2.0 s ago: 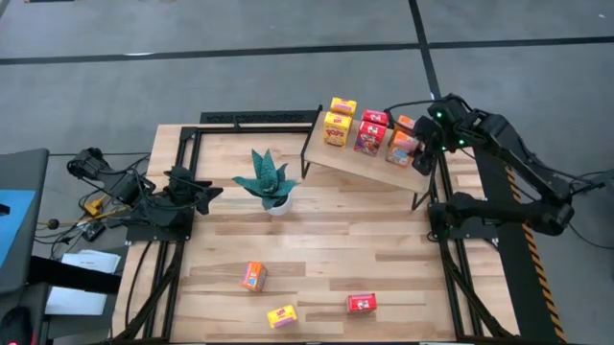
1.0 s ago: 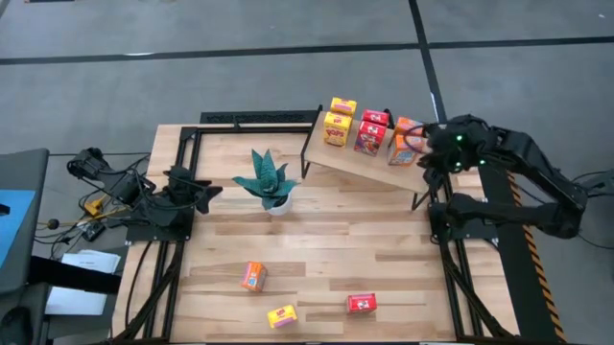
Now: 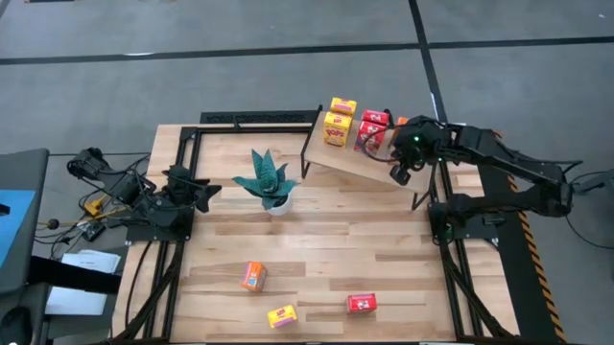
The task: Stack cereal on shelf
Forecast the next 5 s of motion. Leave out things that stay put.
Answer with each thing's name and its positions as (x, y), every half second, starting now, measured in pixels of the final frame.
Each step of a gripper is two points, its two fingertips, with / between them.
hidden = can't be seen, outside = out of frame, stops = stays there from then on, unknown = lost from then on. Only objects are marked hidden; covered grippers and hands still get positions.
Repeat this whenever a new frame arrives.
robot's left gripper: (212, 181)/(222, 186) (212, 181)/(222, 186) (212, 181)/(222, 187) (212, 182)/(222, 186) (212, 180)/(221, 185) (211, 180)/(221, 184) (212, 184)/(222, 189) (214, 188)/(224, 195) (224, 207)/(229, 217) stops
robot's right gripper: (390, 155)/(390, 154) (387, 148)/(388, 147) (403, 164)/(404, 164) (424, 160)/(424, 160) (422, 150)/(423, 149) (419, 148)/(420, 147) (393, 202)/(394, 194) (375, 263)/(373, 245) (330, 263)/(325, 245) (299, 304)/(290, 277) (287, 334)/(276, 303)

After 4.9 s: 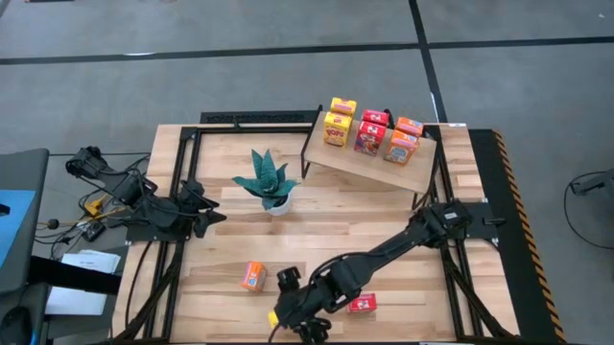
yellow cereal box: (282, 317) (282, 317) (282, 317) (281, 316) (282, 291) (294, 232) (315, 171) (329, 146) stops
robot's left gripper: (220, 206)/(227, 216) (220, 205)/(226, 216) (219, 205)/(226, 216) (219, 204)/(226, 215) (219, 204)/(226, 215) (219, 200)/(227, 210) (219, 196)/(227, 206) (218, 192)/(227, 202) stops
robot's right gripper: (291, 331)/(279, 300) (287, 332)/(280, 302) (285, 325)/(280, 301) (286, 320)/(283, 303) (286, 309)/(283, 296) (309, 205)/(311, 192) (325, 153)/(330, 142) (331, 150)/(335, 140) (335, 150)/(338, 140) (334, 147)/(338, 137) (334, 147)/(338, 135)

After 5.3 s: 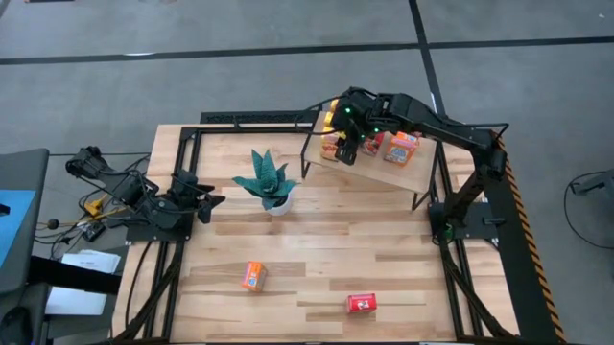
robot's right gripper: (335, 146)/(340, 132) (335, 146)/(340, 132) (337, 137)/(343, 122) (358, 182)/(359, 166) (375, 265)/(376, 244) (373, 316)/(373, 285) (363, 319)/(361, 288) (361, 318)/(360, 289) (358, 316)/(357, 287) (358, 316)/(358, 293) (358, 314)/(358, 293)

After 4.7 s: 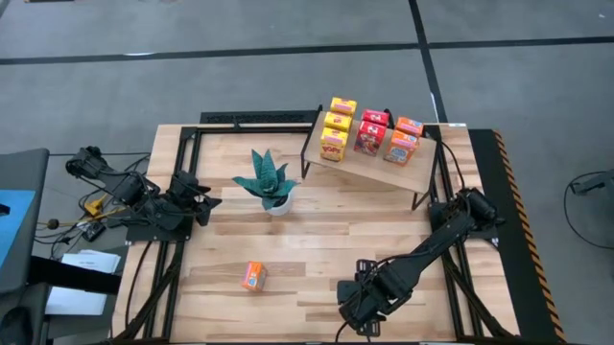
red cereal box: hidden hidden hidden (369, 207) (366, 178) (364, 159) (364, 154) (364, 150) stops
robot's right gripper: (358, 315)/(359, 294) (357, 312)/(357, 292) (356, 303)/(356, 292) (367, 233)/(369, 224) (361, 171)/(364, 164) (354, 154)/(357, 146) (357, 146)/(360, 139) (356, 149)/(359, 142) (364, 143)/(367, 136) (368, 152)/(371, 144) (365, 150)/(368, 143)

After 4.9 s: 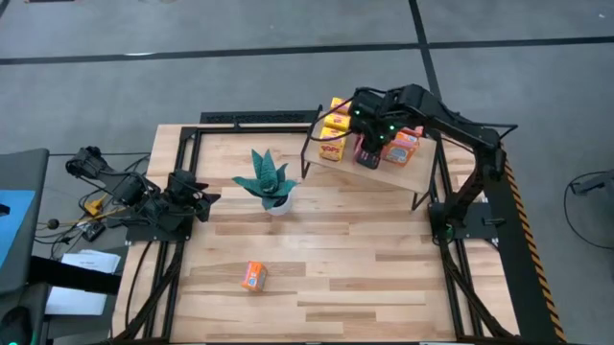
orange cereal box: (254, 277) (254, 277) (254, 277) (254, 277) (254, 277) (254, 277) (256, 277) (271, 284) (284, 291) (295, 297) (304, 302)
robot's left gripper: (210, 186)/(221, 195) (209, 185)/(220, 194) (208, 185)/(220, 194) (208, 185)/(220, 194) (208, 185)/(220, 194) (210, 196)/(220, 204) (228, 244)/(234, 258) (248, 261)/(253, 277) (272, 268)/(278, 281) (294, 262)/(299, 277) (281, 277)/(282, 285)
robot's right gripper: (365, 150)/(368, 143) (363, 150)/(366, 142) (361, 151)/(365, 140) (359, 151)/(365, 137) (358, 145)/(363, 130) (343, 149)/(346, 132) (321, 195)/(319, 176) (296, 227)/(294, 208) (328, 259)/(319, 242) (364, 265)/(355, 245) (375, 260)/(375, 237)

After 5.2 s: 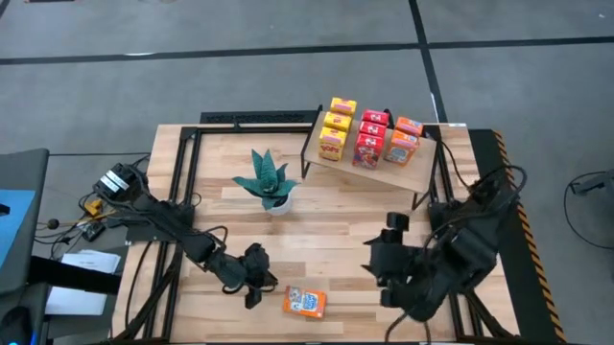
orange cereal box: (304, 302) (304, 302) (307, 304) (313, 298) (315, 287) (312, 287) (311, 290) (309, 292) (323, 303) (328, 306) (330, 303)
robot's left gripper: (278, 282)/(278, 283) (286, 290)/(286, 290) (291, 294)/(291, 294) (296, 283)/(296, 283) (294, 274)/(294, 274) (290, 275)/(290, 275) (282, 277)/(282, 277) (288, 277)/(288, 277) (300, 286)/(300, 286) stops
robot's right gripper: (365, 266)/(367, 244) (348, 278)/(356, 258) (348, 285)/(356, 266) (347, 291)/(354, 276) (345, 301)/(352, 286) (343, 298)/(352, 282) (341, 300)/(349, 285) (328, 297)/(335, 281) (324, 310)/(330, 294) (342, 315)/(343, 314) (347, 313)/(348, 312)

